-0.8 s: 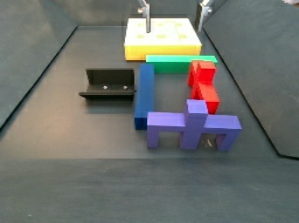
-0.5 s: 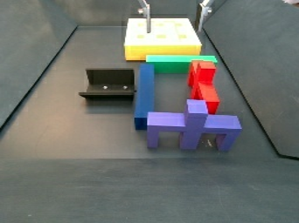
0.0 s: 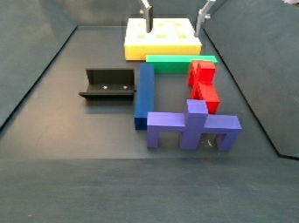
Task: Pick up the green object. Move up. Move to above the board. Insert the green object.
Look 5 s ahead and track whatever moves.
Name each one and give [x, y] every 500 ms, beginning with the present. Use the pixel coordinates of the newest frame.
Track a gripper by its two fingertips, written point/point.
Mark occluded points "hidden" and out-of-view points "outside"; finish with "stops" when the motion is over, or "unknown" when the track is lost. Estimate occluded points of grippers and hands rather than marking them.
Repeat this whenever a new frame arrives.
gripper: [150, 29]/[193, 34] [152, 24]/[188, 33] [154, 23]/[180, 34] [159, 31]/[173, 44] [163, 34]/[167, 48] [167, 45]/[169, 59] [171, 51]/[175, 65] [173, 57]/[176, 71] [175, 60]/[176, 67] stops

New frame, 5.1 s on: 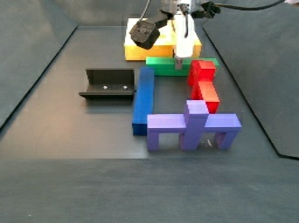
green bar: [182, 67] [183, 55] hidden hidden hidden hidden hidden hidden hidden hidden hidden
gripper: [175, 60]/[177, 67] [175, 50]/[177, 56] [180, 16]/[182, 21] outside outside outside outside outside outside outside outside

